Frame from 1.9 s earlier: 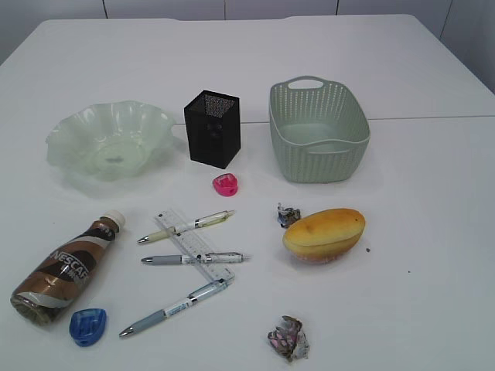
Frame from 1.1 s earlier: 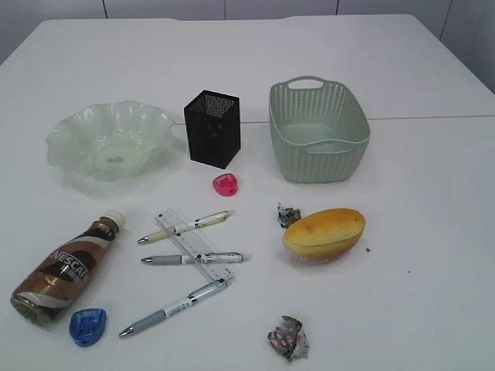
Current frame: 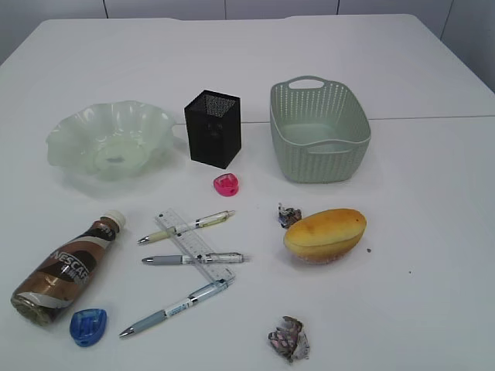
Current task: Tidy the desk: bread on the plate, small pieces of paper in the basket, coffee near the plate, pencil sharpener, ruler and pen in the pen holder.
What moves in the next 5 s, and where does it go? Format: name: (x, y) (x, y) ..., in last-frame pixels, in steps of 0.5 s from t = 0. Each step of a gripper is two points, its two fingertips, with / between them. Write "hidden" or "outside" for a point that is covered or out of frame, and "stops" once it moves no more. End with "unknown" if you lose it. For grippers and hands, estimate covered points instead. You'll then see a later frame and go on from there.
robot's right gripper: outside outside (469, 126)/outside (438, 117)/(493, 142) (423, 112)/(472, 146) (380, 135)/(418, 162) (342, 166)/(373, 193) (335, 182)/(364, 208) (341, 187)/(375, 217) (331, 206)/(363, 236) (328, 199)/(359, 230)

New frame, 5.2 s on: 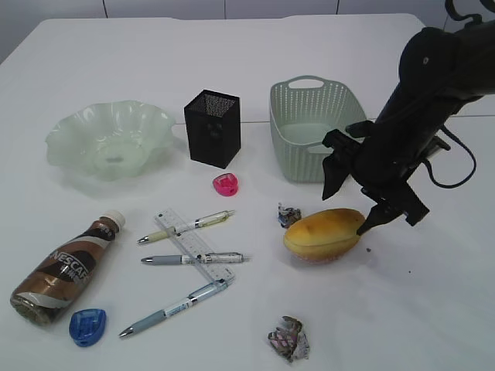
golden bread roll: (324, 235) (323, 234) (320, 230) (317, 229) (315, 232) (309, 218) (294, 171) (256, 125) (216, 94) (197, 74) (189, 65)
robot's left gripper: outside outside outside outside outside outside outside outside outside/(8, 231) (85, 142)/(90, 104) (113, 133)/(116, 91)
robot's right gripper: (328, 200)/(359, 231) (326, 214)/(357, 244) (323, 212)/(352, 241) (320, 215)/(344, 241) (323, 223)/(336, 234) (307, 202)/(322, 211) (291, 165)/(308, 169) (243, 107)/(259, 112) (206, 72)/(219, 78) (191, 55)/(203, 61) (181, 41)/(193, 49)

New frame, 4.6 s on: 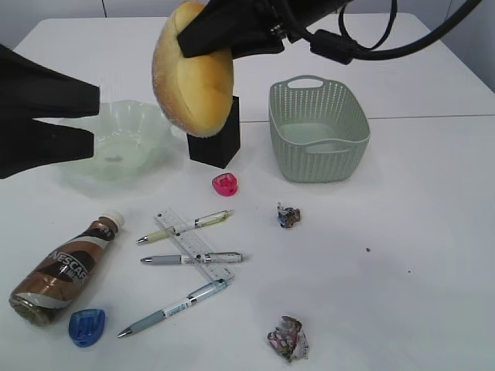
golden bread roll: (193, 70) (187, 64) (188, 62) (187, 61) (191, 65) (193, 67) (194, 69) (195, 71) (195, 73) (190, 73) (175, 68)
robot's left gripper: (92, 142)/(98, 104) (126, 132)/(130, 91) (186, 126)/(193, 87) (189, 112)/(194, 70) (208, 118)/(214, 81) (210, 107)/(212, 91) (210, 108)/(212, 93) (211, 109)/(213, 95) (211, 113)/(213, 99) (204, 115)/(207, 101) (190, 107)/(192, 94)
robot's right gripper: (186, 49)/(199, 56) (181, 41)/(193, 49) (180, 40)/(192, 47) (179, 38)/(191, 46) (182, 43)/(195, 50) (182, 43)/(195, 50) (165, 26)/(202, 54) (167, 27)/(202, 55) (165, 25)/(203, 56) (172, 20)/(209, 53) (217, 4)/(246, 37)

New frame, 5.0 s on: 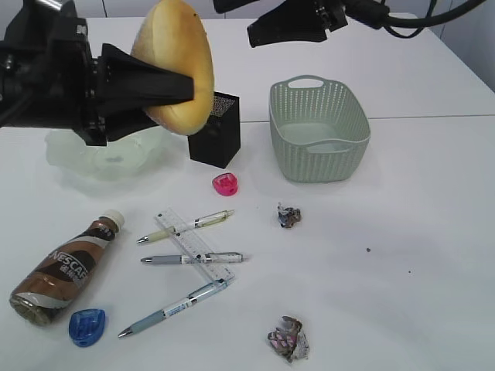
golden bread roll: (173, 67) (164, 80) (123, 112) (72, 110) (56, 85) (99, 101) (107, 116) (105, 132) (122, 134) (130, 132) (130, 132)
robot's left gripper: (188, 106)/(190, 93) (178, 119)/(180, 107) (149, 142)/(156, 134) (33, 135)/(48, 134) (44, 103)/(59, 103) (91, 117)/(103, 117) (96, 135)/(113, 136) (84, 134)/(118, 136) (69, 123)/(106, 126) (34, 136)/(75, 140) (19, 77)/(61, 77)
robot's right gripper: (219, 4)/(248, 36) (282, 73)/(317, 86) (344, 101)/(388, 105) (356, 103)/(402, 105) (367, 104)/(413, 104) (367, 104)/(413, 104) (367, 104)/(414, 104) (367, 104)/(414, 104) (365, 104)/(411, 105) (354, 102)/(399, 107) (362, 112)/(410, 115)

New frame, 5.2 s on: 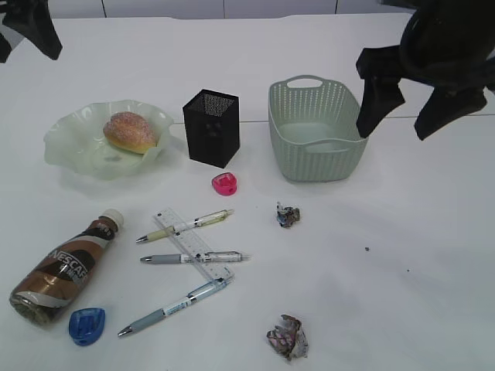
robot's left gripper: (9, 54)/(52, 52) outside/(6, 68) outside outside outside outside outside outside stops
robot's right gripper: (363, 131)/(413, 133) (323, 146)/(372, 143) (307, 138)/(353, 136) (297, 173)/(338, 169) (275, 208)/(312, 201) (266, 208)/(301, 200) (269, 212)/(303, 202) (270, 214)/(304, 203) (272, 220)/(305, 208) (274, 220)/(303, 209) (286, 218)/(293, 216)

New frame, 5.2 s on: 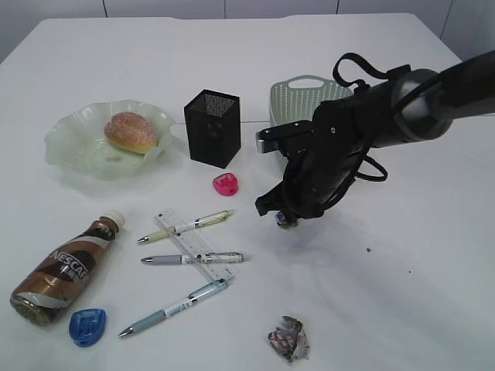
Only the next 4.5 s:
small crumpled paper ball: (287, 217) (290, 222) (282, 190) (290, 121) (320, 99) hidden hidden hidden hidden hidden
robot's right gripper: (289, 218)/(290, 218) (293, 220)/(293, 220) (287, 195)/(287, 195) (289, 113)/(289, 113) (330, 92)/(330, 92) (313, 106)/(337, 104) (314, 88)/(345, 84) (314, 75)/(348, 74) (292, 108)/(335, 102) (304, 275)/(347, 256)

